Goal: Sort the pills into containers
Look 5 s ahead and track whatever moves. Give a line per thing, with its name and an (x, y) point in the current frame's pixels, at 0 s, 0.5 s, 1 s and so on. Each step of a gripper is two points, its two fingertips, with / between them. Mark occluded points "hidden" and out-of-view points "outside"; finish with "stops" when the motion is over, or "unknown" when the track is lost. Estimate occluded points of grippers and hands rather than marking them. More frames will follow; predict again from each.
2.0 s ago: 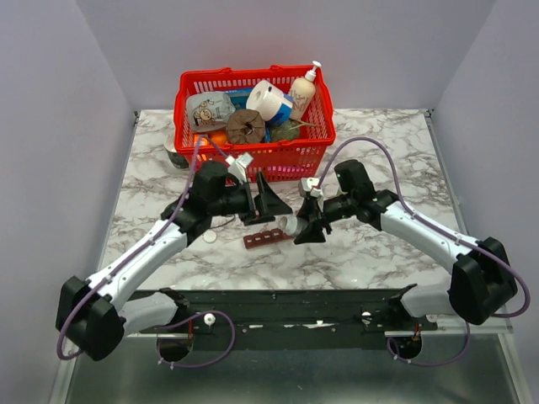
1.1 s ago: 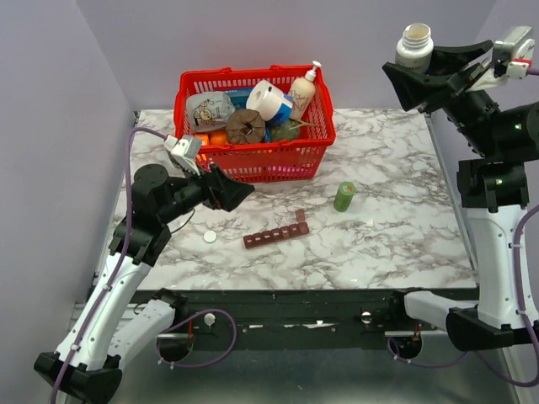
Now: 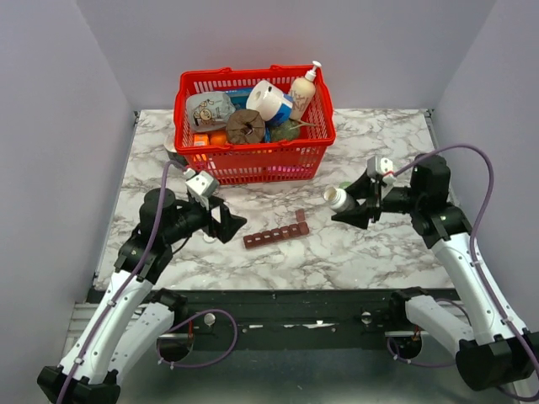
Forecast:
white pill bottle: (342, 201) (334, 221) (326, 223) (318, 215) (314, 219) (314, 222) (313, 221) hidden hidden hidden hidden
robot's left gripper: (225, 200)/(246, 218) (221, 208)/(242, 230) (217, 203)/(239, 227) (209, 200)/(234, 222) (204, 199)/(230, 219) stops
robot's right gripper: (332, 216)/(333, 197) (332, 234)/(333, 217) (327, 235)/(327, 219) (322, 227)/(322, 212) (321, 231)/(320, 216) stops

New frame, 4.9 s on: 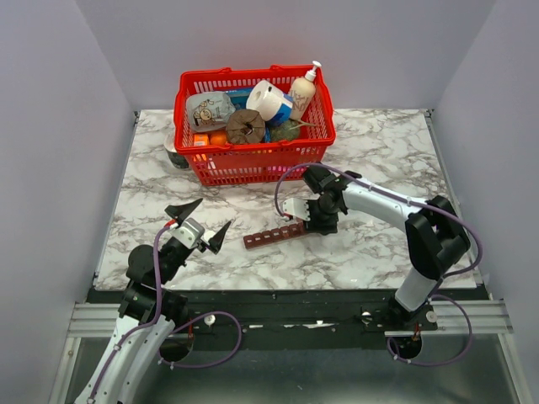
white pill bottle: hidden hidden hidden hidden hidden hidden hidden hidden (308, 219) (302, 212) (302, 186)
robot's left gripper: (204, 199)/(230, 220) (203, 199)/(229, 220) (203, 199)/(229, 220) (203, 199)/(229, 220) (203, 199)/(229, 220) (203, 199)/(229, 220) (204, 200)/(230, 221) (205, 200)/(230, 221) (211, 196)/(236, 213) (216, 195)/(237, 206) (205, 193)/(229, 196)
robot's right gripper: (324, 234)/(321, 218) (323, 234)/(320, 219) (323, 233)/(321, 218) (323, 232)/(321, 217) (324, 231)/(322, 216) (323, 231)/(321, 216) (321, 234)/(320, 219) (319, 235)/(319, 219) (312, 232)/(313, 216) (301, 226)/(302, 209) (294, 200)/(296, 180)

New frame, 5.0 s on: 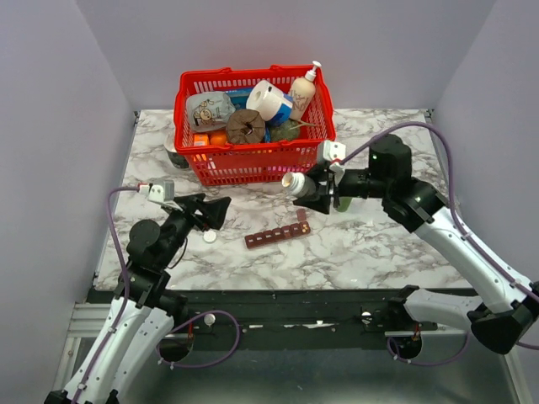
white pill bottle: (302, 186) (327, 167) (335, 169) (333, 167) (332, 172) (331, 181) (330, 189) (327, 196) (322, 187) stops
white bottle cap: (210, 237) (210, 237) (210, 237) hidden hidden hidden (251, 199) (272, 176) (293, 172) (301, 179) (304, 183)
robot's left gripper: (205, 193)/(229, 196) (198, 198)/(223, 193) (191, 212)/(214, 202) (200, 236)/(226, 229) (199, 238)/(220, 232) (205, 237)/(215, 234) (223, 223)/(232, 223) (272, 165)/(277, 165) (296, 168)/(302, 167) (296, 177)/(304, 176) (303, 178)/(310, 178)
robot's right gripper: (294, 200)/(296, 180) (309, 178)/(315, 154) (320, 173)/(329, 156) (318, 175)/(326, 159) (318, 179)/(326, 163) (318, 182)/(326, 166) (317, 195)/(322, 176) (315, 208)/(318, 188) (310, 199)/(314, 181) stops

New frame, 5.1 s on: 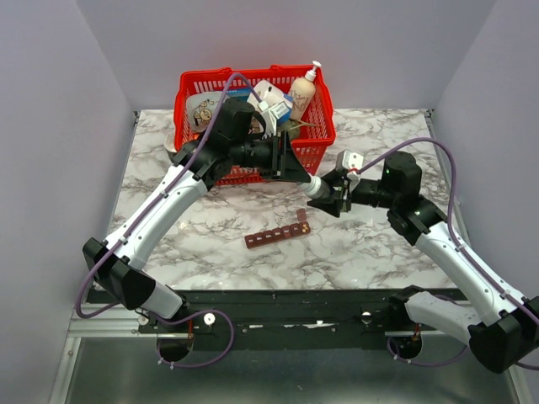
white pill bottle: (319, 189) (319, 195) (318, 199) (317, 201) (316, 204) (314, 206) (310, 201) (311, 199) (313, 198) (315, 200) (317, 210)
white bottle cap: (305, 183) (306, 189) (306, 194) (305, 197) (303, 198) (301, 200) (298, 194) (299, 194) (300, 194) (302, 197) (304, 208)
robot's left gripper: (303, 179)/(310, 178) (304, 182)/(312, 182) (301, 190)/(309, 192) (302, 192)/(309, 194) (300, 193)/(306, 195) (298, 199)/(302, 206) (299, 198)/(304, 220) (271, 180)/(286, 183) (285, 185)/(307, 181) (297, 191)/(307, 188) (301, 204)/(305, 211)
robot's right gripper: (307, 201)/(312, 183) (307, 205)/(312, 187) (307, 212)/(311, 195) (307, 215)/(310, 198) (306, 217)/(307, 200) (304, 224)/(302, 211) (303, 218)/(300, 204) (304, 215)/(304, 196) (305, 211)/(306, 191) (305, 209)/(307, 190) (307, 226)/(306, 209)

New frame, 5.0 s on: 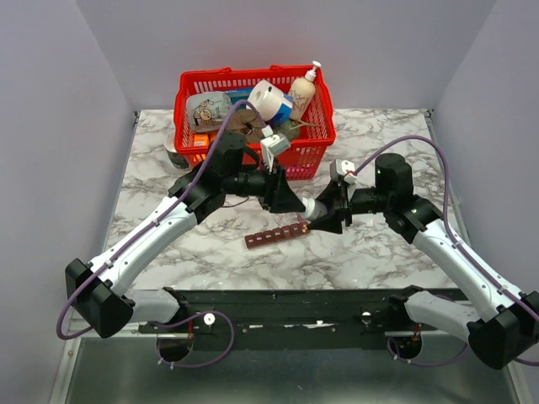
robot's left gripper: (301, 203)/(306, 208) (295, 208)/(298, 236) (282, 204)/(297, 200) (292, 202)/(305, 190) (299, 199)/(306, 196) (297, 208)/(302, 223) (277, 181)/(289, 195) (278, 193)/(295, 183) (292, 197)/(303, 191) (298, 196)/(307, 194) (294, 200)/(307, 197)
robot's right gripper: (307, 225)/(307, 207) (304, 230)/(301, 214) (305, 216)/(305, 196) (305, 211)/(307, 191) (306, 216)/(308, 196) (303, 232)/(301, 217) (301, 223)/(299, 206) (303, 216)/(303, 196) stops

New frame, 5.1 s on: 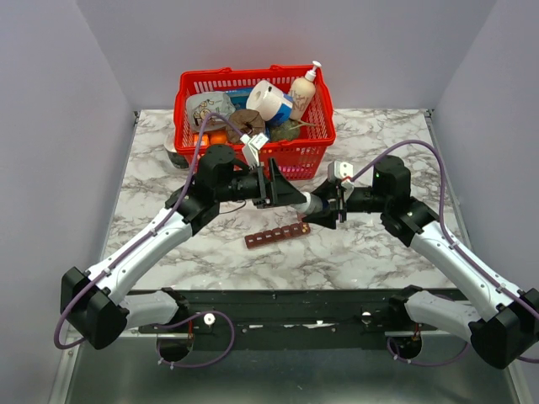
white pill bottle: (312, 205) (311, 210) (309, 212) (307, 212) (307, 212) (307, 215) (307, 216) (307, 210) stops
white bottle cap: (301, 202) (299, 207) (296, 209) (294, 209) (295, 209) (295, 212) (294, 214) (293, 209) (294, 209) (294, 209) (297, 205)
robot's left gripper: (295, 200)/(306, 198) (296, 204)/(301, 210) (291, 206)/(292, 239) (281, 189)/(294, 194) (290, 200)/(306, 198) (297, 206)/(304, 206) (289, 213)/(292, 231) (273, 212)/(281, 244) (287, 203)/(298, 207) (293, 206)/(298, 206) (295, 199)/(301, 202)
robot's right gripper: (302, 218)/(303, 199) (302, 222)/(302, 204) (301, 232)/(298, 215) (301, 227)/(300, 209) (301, 226)/(300, 209) (301, 227)/(300, 209) (300, 232)/(297, 215) (300, 226)/(298, 209) stops

